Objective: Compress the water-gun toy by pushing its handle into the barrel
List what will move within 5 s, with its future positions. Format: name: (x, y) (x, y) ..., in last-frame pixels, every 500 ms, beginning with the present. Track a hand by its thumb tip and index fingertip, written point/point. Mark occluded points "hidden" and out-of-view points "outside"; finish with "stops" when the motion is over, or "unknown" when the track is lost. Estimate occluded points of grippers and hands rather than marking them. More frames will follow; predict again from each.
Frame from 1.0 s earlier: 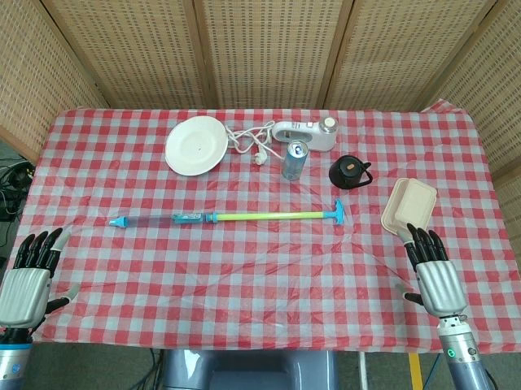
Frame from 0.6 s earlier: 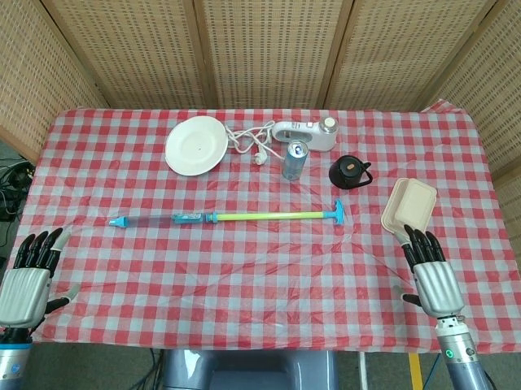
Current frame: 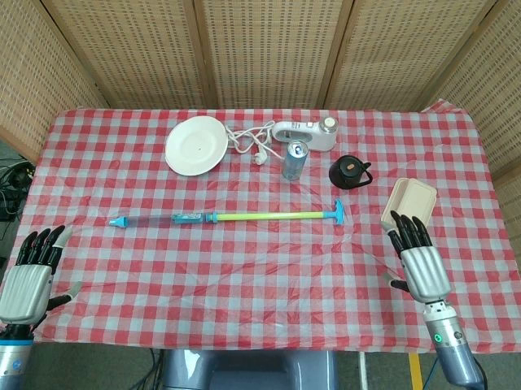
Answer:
blue and green water-gun toy: (227, 217) (227, 217) (227, 217) (227, 217) (227, 217) (226, 218) (221, 214) (215, 196) stops
left robot hand: (80, 284)/(71, 228) (78, 277)/(68, 225) (73, 271)/(60, 219) (73, 270)/(61, 218) (73, 269)/(60, 217) (72, 269)/(59, 217) (72, 268)/(58, 215) (77, 257)/(65, 203) (82, 232)/(75, 177) (85, 208)/(86, 166) (91, 197)/(93, 164)
right robot hand: (385, 275)/(383, 223) (351, 244)/(344, 212) (332, 232)/(326, 206) (328, 228)/(323, 205) (328, 226)/(324, 208) (327, 225)/(324, 209) (323, 222)/(321, 208) (322, 218)/(321, 204) (324, 217)/(322, 202) (327, 216)/(325, 202) (329, 216)/(327, 202)

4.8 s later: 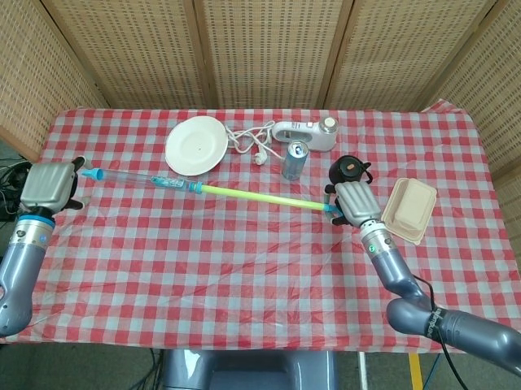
blue and green water-gun toy: (215, 190) (212, 197) (211, 199) (210, 202) (212, 207) (216, 216) (219, 225) (218, 228) (223, 231) (241, 236) (247, 236)
left robot hand: (88, 200)/(89, 166) (95, 193)/(99, 163) (98, 197)/(102, 172) (102, 201)/(105, 182) (111, 206)/(114, 189) (132, 216)/(137, 200) (147, 222)/(151, 207) (154, 225)/(159, 209) (158, 229)/(164, 209) (161, 237)/(171, 204) (152, 244)/(162, 197)
right robot hand: (329, 214)/(326, 201) (330, 218)/(327, 205) (329, 220)/(326, 207) (328, 222)/(324, 208) (323, 225)/(319, 212) (309, 234)/(303, 220) (295, 244)/(289, 230) (287, 247)/(280, 234) (287, 246)/(281, 233) (301, 251)/(291, 225) (322, 255)/(307, 210)

